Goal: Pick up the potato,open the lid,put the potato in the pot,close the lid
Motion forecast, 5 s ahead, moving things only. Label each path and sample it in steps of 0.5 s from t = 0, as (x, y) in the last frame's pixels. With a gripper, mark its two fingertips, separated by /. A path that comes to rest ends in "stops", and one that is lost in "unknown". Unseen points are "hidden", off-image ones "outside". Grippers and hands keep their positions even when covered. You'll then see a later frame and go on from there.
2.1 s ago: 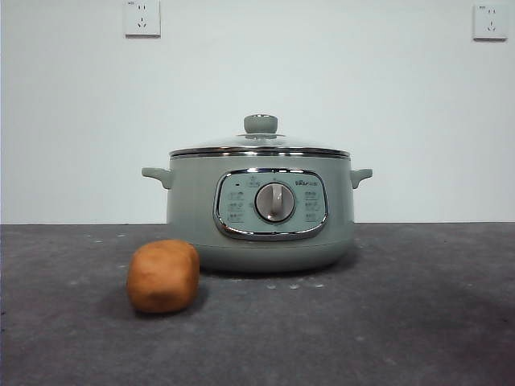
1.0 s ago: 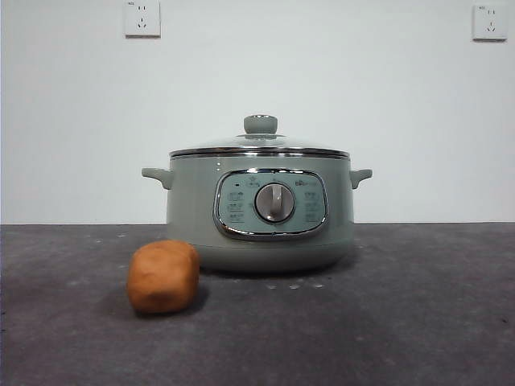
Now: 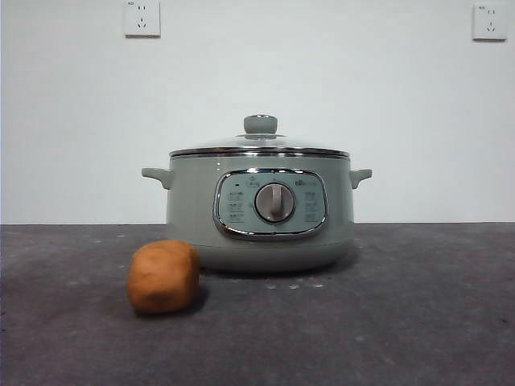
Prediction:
left gripper: outside outside outside outside outside outside outside outside (226, 69)/(276, 52) (237, 112)/(285, 101) (241, 131)/(289, 123)
right gripper: outside outside (257, 6)/(343, 63) (135, 134)/(241, 179) (106, 238)/(214, 253) (112, 283)/(216, 287) outside outside outside outside outside

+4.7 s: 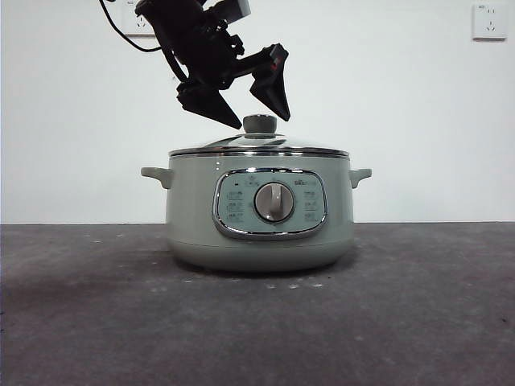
orange-brown potato: hidden hidden hidden hidden hidden hidden hidden hidden (298, 39) (257, 146) hidden
glass pot lid with green knob: (260, 142) (260, 142) (260, 142) (260, 142) (259, 141) (240, 94) (183, 5) hidden hidden hidden hidden
left gripper: (241, 129)/(289, 121) (241, 133)/(288, 126) (240, 136)/(287, 133) (248, 135)/(281, 133) (250, 134)/(280, 132) (231, 80)/(262, 77) outside outside outside outside outside
right gripper: outside outside outside outside outside outside outside outside (273, 37)/(323, 44) (239, 168)/(281, 168) (244, 206)/(287, 206)

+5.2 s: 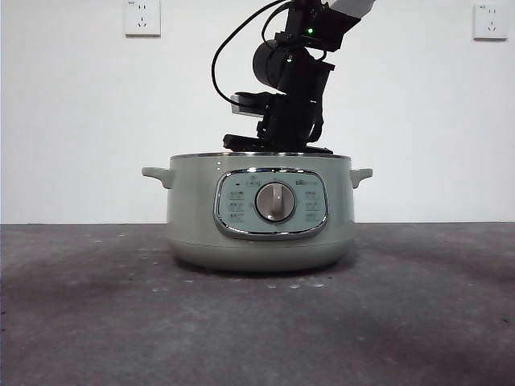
glass pot lid with green knob: hidden hidden (81, 2) (152, 31) (233, 99) (259, 121) (261, 135) (261, 140) stops
left gripper: outside outside outside outside (242, 101)/(271, 96) (249, 107)/(278, 102) (251, 124)/(280, 121) (252, 132)/(282, 129) (249, 134)/(279, 132) (250, 99)/(282, 90) outside
right gripper: (243, 211)/(288, 211) (235, 89)/(292, 107) (247, 0)/(303, 23) outside outside outside outside outside outside outside outside

